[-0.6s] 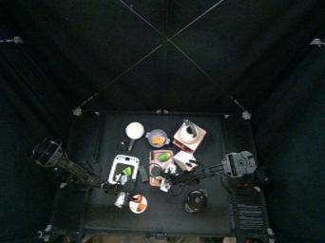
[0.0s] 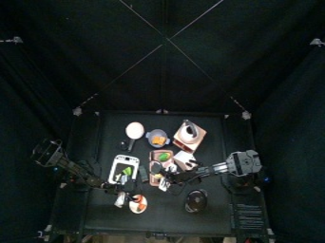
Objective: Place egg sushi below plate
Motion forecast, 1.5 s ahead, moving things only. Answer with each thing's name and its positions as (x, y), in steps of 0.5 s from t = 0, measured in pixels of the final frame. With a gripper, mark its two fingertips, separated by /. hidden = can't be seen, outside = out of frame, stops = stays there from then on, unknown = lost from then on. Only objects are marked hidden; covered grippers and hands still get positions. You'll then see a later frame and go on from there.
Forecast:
yellow egg sushi: (158, 176) (165, 179) (167, 188) (168, 193)
right gripper: (157, 178)/(160, 173) (162, 182)/(167, 177) (164, 189)/(170, 187) (165, 194)/(171, 193)

